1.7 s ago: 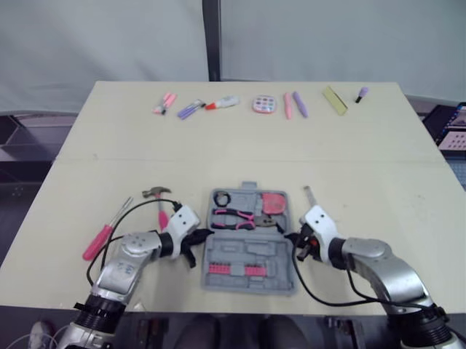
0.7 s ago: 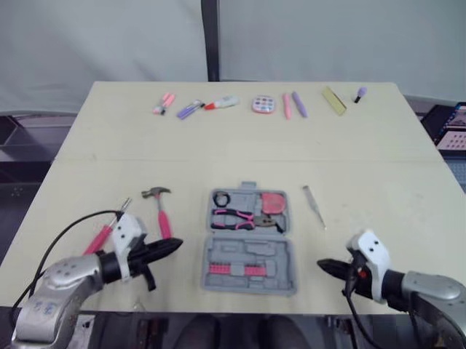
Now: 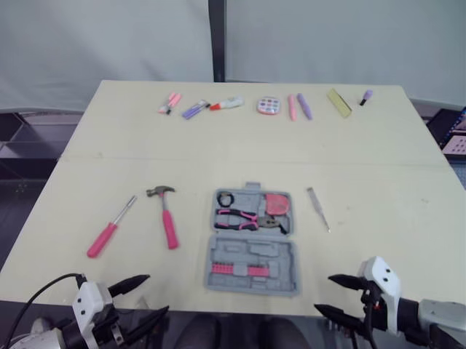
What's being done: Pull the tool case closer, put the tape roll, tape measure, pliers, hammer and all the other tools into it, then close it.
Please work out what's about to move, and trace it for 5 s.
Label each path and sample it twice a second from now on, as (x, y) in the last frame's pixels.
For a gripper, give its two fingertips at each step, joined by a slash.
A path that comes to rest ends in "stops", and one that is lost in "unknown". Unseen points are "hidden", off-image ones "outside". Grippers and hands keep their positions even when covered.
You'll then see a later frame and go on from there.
left gripper: (150, 276)/(169, 307) (151, 275)/(170, 307) (152, 274)/(171, 306) (161, 261)/(178, 295) (181, 230)/(194, 266) (184, 219)/(199, 250) (187, 216)/(203, 247) (189, 214)/(207, 244) stops
right gripper: (314, 305)/(328, 277) (314, 303)/(328, 275) (314, 301)/(328, 273) (314, 291)/(332, 265) (315, 268)/(341, 249) (321, 233)/(352, 219) (313, 224)/(340, 213) (305, 215)/(329, 207) (306, 214)/(327, 207) (308, 212)/(323, 207) (314, 209)/(317, 207)

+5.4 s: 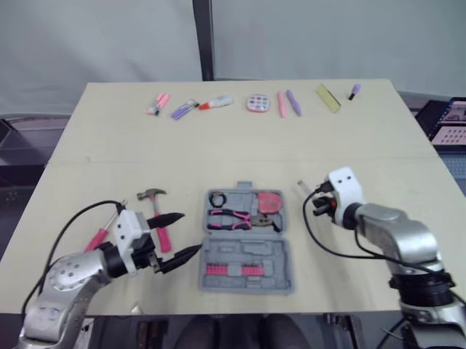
clear tester screwdriver: (315, 198) (296, 204) (259, 227) (243, 240) (237, 243) stops
left gripper: (184, 214)/(202, 245) (171, 224)/(185, 254) (174, 230)/(188, 261) (176, 233)/(189, 266) (175, 232)/(190, 265) (175, 234)/(189, 267) (174, 235)/(189, 267) (175, 235)/(189, 266) (180, 231)/(194, 263) (182, 229)/(197, 261) (183, 229)/(198, 260)
right gripper: (317, 204)/(320, 202) (300, 208)/(302, 205) (263, 229)/(264, 226) (247, 241)/(248, 238) (240, 244)/(240, 241) (235, 245)/(236, 242) (233, 250)/(236, 235) (239, 245)/(242, 229) (236, 232)/(236, 227) (234, 234)/(234, 232) (233, 239)/(233, 237)

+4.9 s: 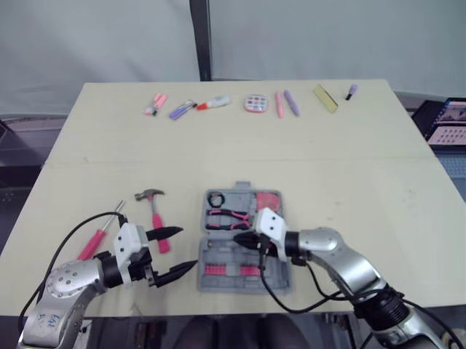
right gripper: (233, 239)/(233, 237) (233, 240)/(233, 238) (232, 243)/(232, 241) (233, 244)/(233, 241) (232, 249)/(232, 247) (234, 247)/(234, 245) (235, 242)/(235, 240) stops

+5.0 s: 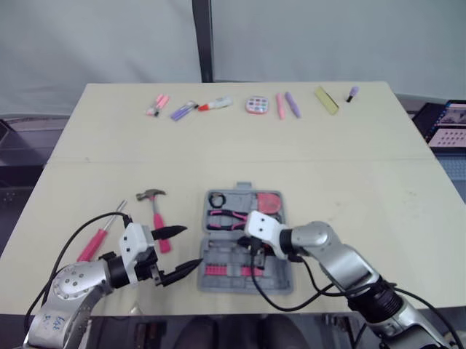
pink-handled hammer: (157, 217) (159, 216) (161, 215) (164, 214) stops
left gripper: (187, 228)/(203, 259) (180, 238)/(197, 268) (173, 248)/(191, 277) (166, 258)/(186, 286) (167, 260)/(186, 287) (167, 258)/(186, 286) (161, 250)/(183, 275) (142, 228)/(172, 238) (130, 209)/(165, 209) (136, 208)/(172, 207) (141, 205)/(176, 204)
right gripper: (237, 243)/(237, 241) (259, 262)/(264, 251) (282, 281)/(291, 261) (304, 300)/(317, 270) (304, 302)/(317, 273) (304, 301)/(317, 272) (306, 293)/(319, 264) (309, 279)/(324, 249) (314, 277)/(329, 244) (315, 274)/(330, 242) (316, 273)/(331, 242)

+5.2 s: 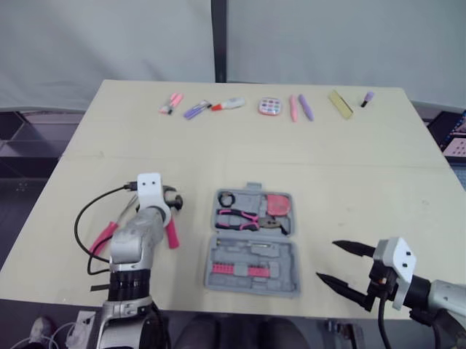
pink-handled hammer: (167, 214) (163, 215) (160, 216) (180, 226) (205, 237) (230, 248) (246, 251) (249, 256) (254, 258) stops
left gripper: (143, 204)/(177, 202) (151, 204)/(171, 204) (158, 205)/(165, 205) (187, 218)/(190, 219) (220, 234)/(222, 237) (254, 250)/(254, 254) (270, 253)/(270, 257) (270, 257)/(270, 261) (278, 257)/(278, 262) (279, 251)/(279, 268) (282, 236)/(281, 250)
right gripper: (316, 273)/(332, 242) (315, 273)/(331, 242) (315, 273)/(331, 241) (317, 277)/(330, 244) (319, 282)/(330, 248) (322, 286)/(329, 252) (321, 288)/(329, 253) (323, 293)/(330, 258) (327, 295)/(334, 258) stops

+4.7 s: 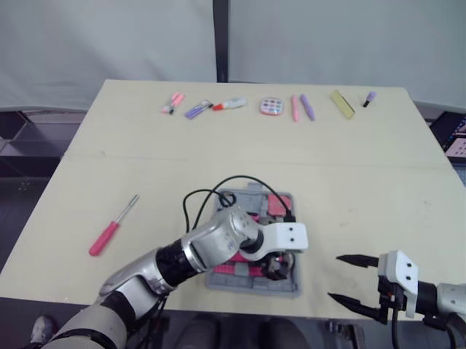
left gripper: (280, 246)/(280, 273) (282, 230)/(282, 235) (265, 240)/(265, 243) (254, 249)/(254, 251) (255, 252)/(255, 254) (258, 254)/(258, 257) (260, 254)/(260, 257) (261, 255)/(261, 257) (261, 256)/(261, 258) stops
right gripper: (328, 293)/(336, 257) (327, 292)/(336, 256) (328, 287)/(338, 252) (329, 285)/(339, 250) (330, 285)/(341, 251) (332, 286)/(343, 252) (333, 288)/(344, 254) (333, 289)/(346, 254) (335, 289)/(348, 254) (337, 289)/(350, 255) (339, 289)/(352, 255)

